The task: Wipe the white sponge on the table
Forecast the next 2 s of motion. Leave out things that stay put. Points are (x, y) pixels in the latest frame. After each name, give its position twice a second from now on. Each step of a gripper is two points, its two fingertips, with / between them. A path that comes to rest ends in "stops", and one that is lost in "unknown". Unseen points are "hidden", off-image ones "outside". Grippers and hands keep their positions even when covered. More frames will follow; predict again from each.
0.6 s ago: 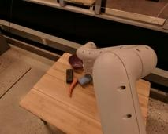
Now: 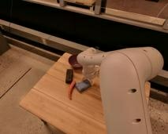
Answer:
blue-gray sponge: (83, 86) (91, 89) (96, 90) stops
robot's right gripper: (91, 85)/(92, 85) (101, 90)/(102, 90) (113, 91)/(114, 92) (114, 85)/(115, 85) (107, 78)/(108, 79)

